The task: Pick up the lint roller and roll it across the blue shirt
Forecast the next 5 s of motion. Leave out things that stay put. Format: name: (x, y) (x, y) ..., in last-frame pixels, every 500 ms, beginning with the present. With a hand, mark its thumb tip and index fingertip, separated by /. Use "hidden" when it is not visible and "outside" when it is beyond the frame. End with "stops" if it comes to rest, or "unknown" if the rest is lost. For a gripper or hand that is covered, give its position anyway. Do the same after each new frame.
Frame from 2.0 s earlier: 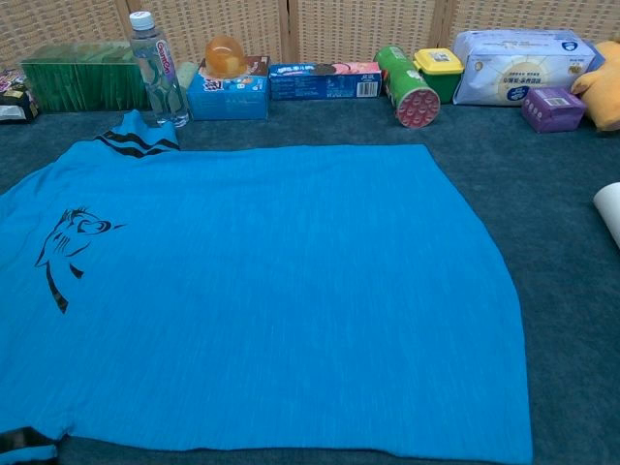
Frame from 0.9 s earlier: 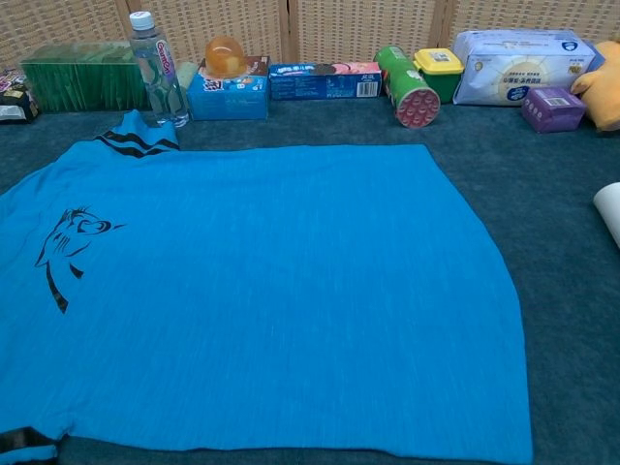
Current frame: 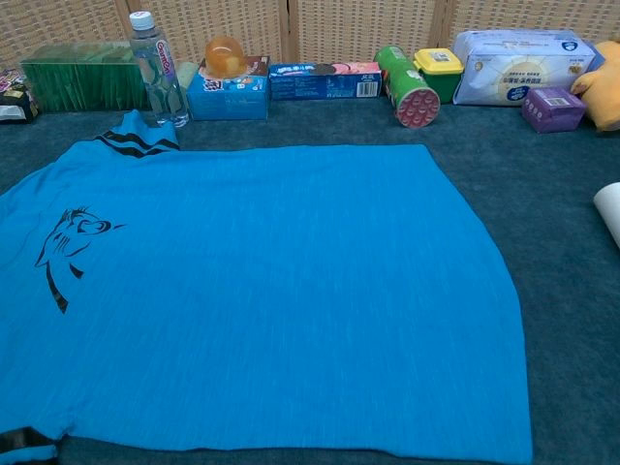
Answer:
lint roller with pale green handle: (612, 211) (613, 211) (616, 218) (617, 220) (616, 222) (615, 224) (614, 225) (610, 222) (605, 222) (601, 213) (599, 212)

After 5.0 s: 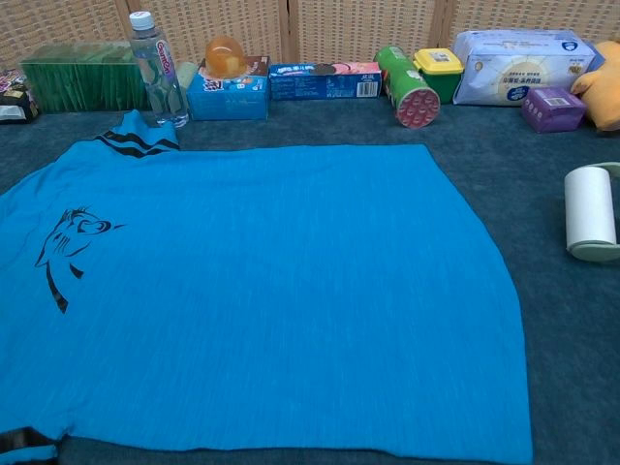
lint roller with pale green handle: (599, 212) (596, 211) (589, 205) (556, 178) (508, 190) (459, 218) (420, 229) (421, 227) (476, 218) (462, 220) (377, 231)
five-fingered robot hand: outside outside outside (591, 184)/(575, 201) (537, 197)/(528, 215) (475, 221)/(474, 239) (428, 233)/(432, 252) (426, 231)/(433, 249) (482, 222)/(491, 237) (465, 225)/(474, 238) (378, 233)/(392, 248)

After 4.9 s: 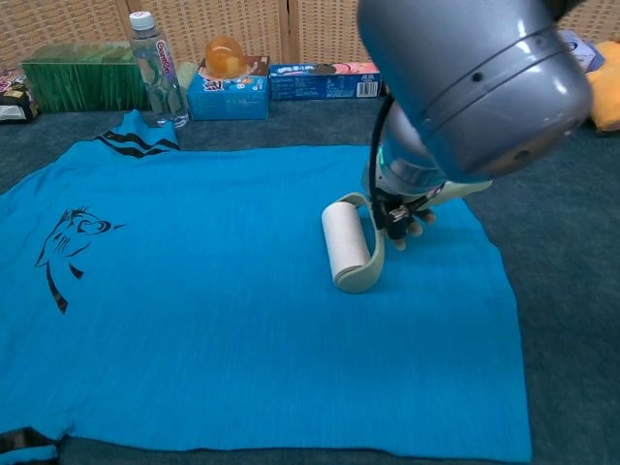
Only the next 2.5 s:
lint roller with pale green handle: (386, 230) (343, 237) (415, 223) (518, 206) (549, 185) (573, 200)
five-fingered robot hand: (387, 232)/(400, 246) (344, 239)/(358, 255) (414, 225)/(428, 239) (520, 207)/(535, 219) (572, 169)/(580, 182) (550, 122)/(590, 128)

